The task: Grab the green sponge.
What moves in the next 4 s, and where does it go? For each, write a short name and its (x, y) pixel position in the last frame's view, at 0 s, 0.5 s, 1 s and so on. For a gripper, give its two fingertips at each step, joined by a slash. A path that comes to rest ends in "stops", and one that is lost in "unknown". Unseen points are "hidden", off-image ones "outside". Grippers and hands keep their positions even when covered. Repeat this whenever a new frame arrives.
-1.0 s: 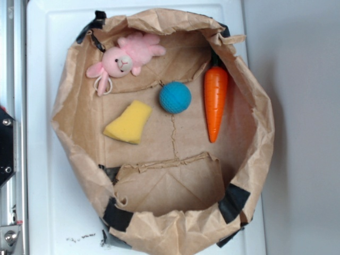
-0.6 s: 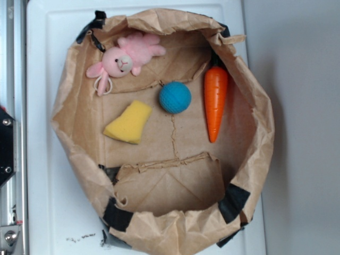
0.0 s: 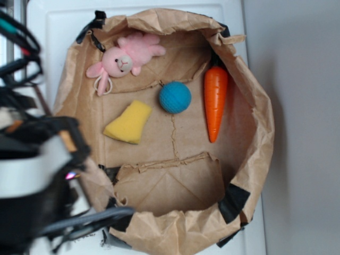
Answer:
robot's right gripper: (39, 121)/(69, 192) (57, 116)/(90, 181) (45, 99)/(83, 169) (117, 116)/(159, 164) (143, 105)/(177, 143) (125, 97)/(151, 139) (119, 98)/(144, 139) (119, 99)/(144, 140) (128, 110)/(146, 145)

